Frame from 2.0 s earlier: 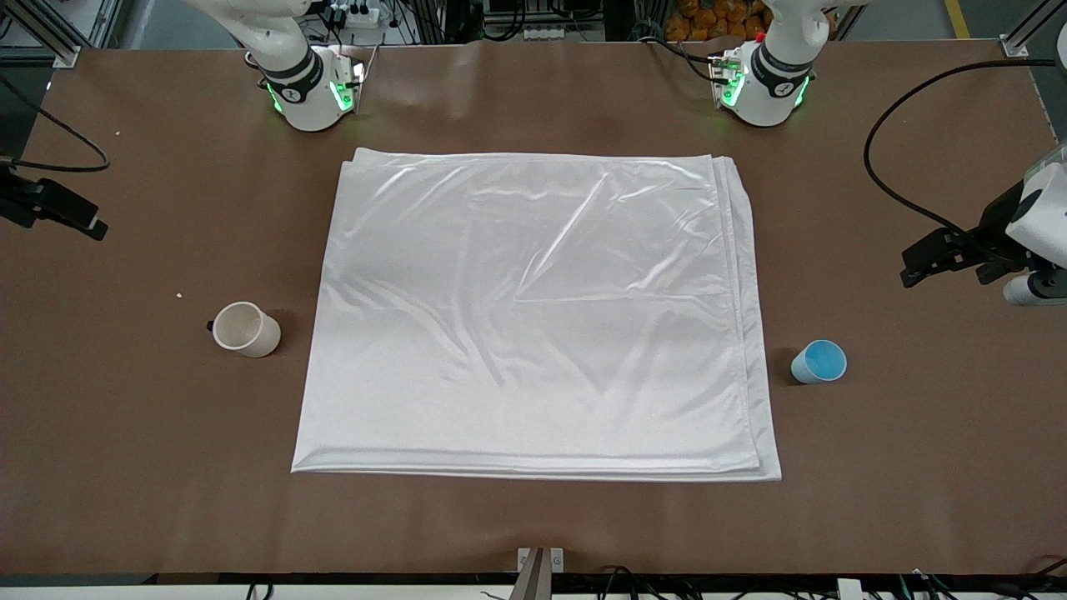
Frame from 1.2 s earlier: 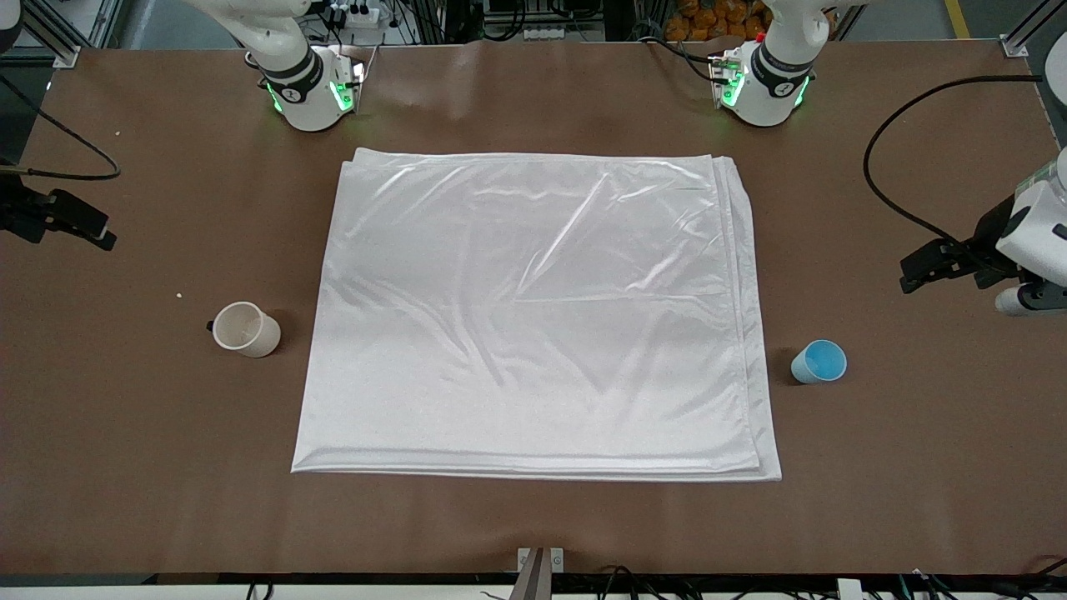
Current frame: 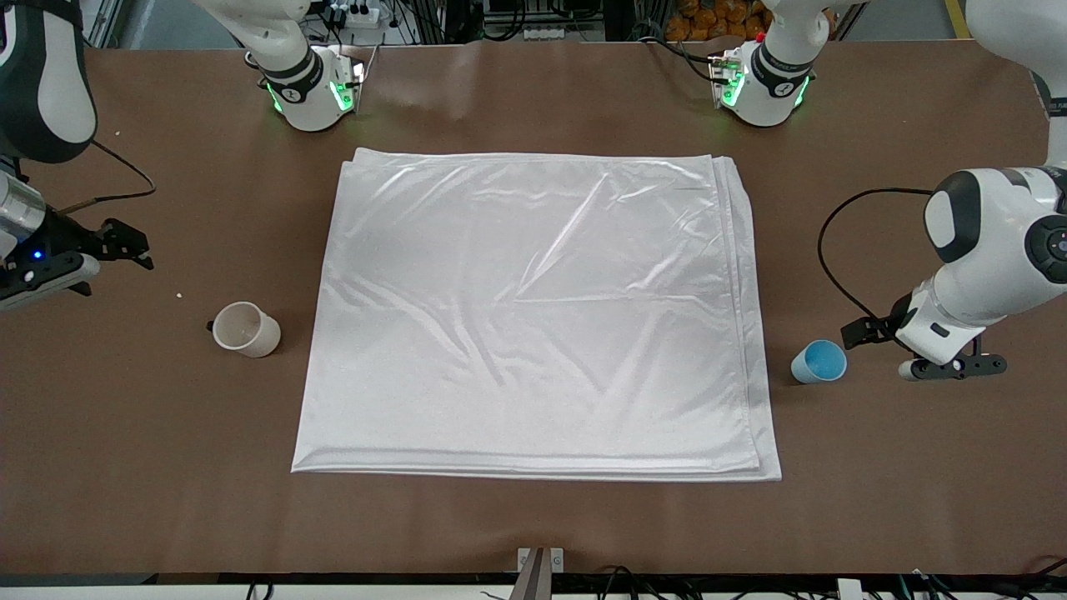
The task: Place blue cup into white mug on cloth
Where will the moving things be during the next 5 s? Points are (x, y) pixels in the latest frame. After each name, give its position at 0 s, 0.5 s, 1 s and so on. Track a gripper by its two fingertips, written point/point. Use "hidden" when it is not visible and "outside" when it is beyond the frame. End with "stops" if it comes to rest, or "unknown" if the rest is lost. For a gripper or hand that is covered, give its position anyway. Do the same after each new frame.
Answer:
white mug: (245, 330) (245, 330) (245, 330) (245, 330) (245, 330) (245, 330) (245, 330) (243, 330) (252, 332) (321, 331) (402, 319)
blue cup: (819, 362) (819, 362) (819, 360) (818, 360) (817, 360) (824, 353) (833, 345) (830, 340) (812, 340) (782, 327) (755, 315)
robot's left gripper: (848, 345)/(900, 341) (828, 356)/(874, 352) (841, 356)/(876, 356) (835, 357)/(850, 357) (836, 361)/(838, 361) (840, 370)/(841, 370) (856, 349)/(859, 349) (854, 343)/(856, 343) (835, 344)/(837, 344) (800, 331)/(802, 332) (769, 319)/(772, 319)
robot's right gripper: (91, 289)/(148, 265) (117, 307)/(162, 272) (157, 328)/(188, 288) (174, 339)/(197, 297) (188, 346)/(205, 304) (199, 346)/(213, 305) (208, 338)/(214, 315) (208, 334)/(210, 325) (215, 339)/(216, 330) (284, 341)/(285, 331) (367, 323)/(369, 313)

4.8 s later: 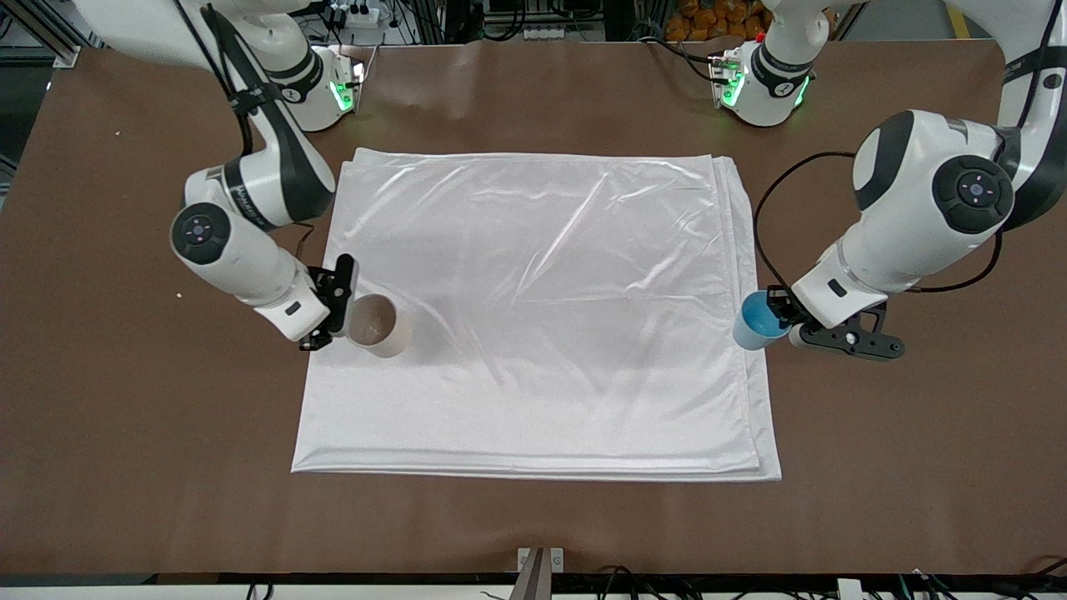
white mug: (377, 325) (443, 310) (470, 309) (497, 308) (500, 306) stops
blue cup: (760, 318) (745, 310) (729, 298) (712, 287) (671, 269) (630, 251) (570, 237) (527, 243) (511, 267) (504, 280) (501, 289)
robot's left gripper: (782, 324)/(784, 324) (766, 313)/(768, 313) (746, 297)/(748, 297) (732, 289)/(734, 289) (705, 274)/(707, 274) (668, 256)/(670, 256) (585, 224)/(587, 224) (548, 241)/(550, 240) (532, 262)/(533, 262) (526, 276)/(528, 276) (518, 278)/(519, 278)
robot's right gripper: (337, 333)/(339, 323) (403, 313)/(406, 304) (440, 311)/(441, 302) (458, 310)/(460, 302) (469, 307)/(472, 291) (445, 328)/(457, 285) (367, 320)/(391, 274) (283, 277)/(322, 231) (207, 257)/(262, 218) (204, 250)/(269, 225) (203, 243)/(270, 228)

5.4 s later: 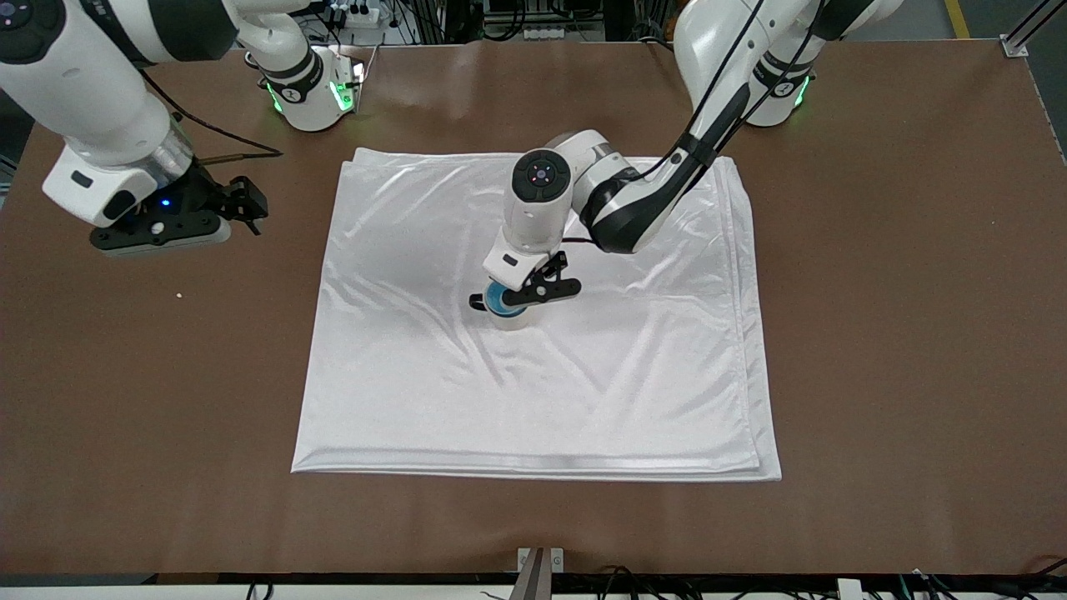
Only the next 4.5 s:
robot's left gripper: (516, 284)/(530, 282) (503, 296)/(551, 288) (612, 294)/(671, 281) (738, 313)/(803, 305) (803, 317)/(867, 307) (860, 295)/(925, 290) (892, 275)/(959, 269) (902, 254)/(969, 247) (908, 254)/(975, 246) (915, 255)/(982, 246)
robot's right gripper: (187, 240)/(254, 229) (150, 240)/(217, 237) (135, 237)/(200, 242) (137, 237)/(201, 243) (133, 237)/(196, 244) (115, 237)/(177, 246) (86, 240)/(148, 250) (91, 244)/(152, 253) stops

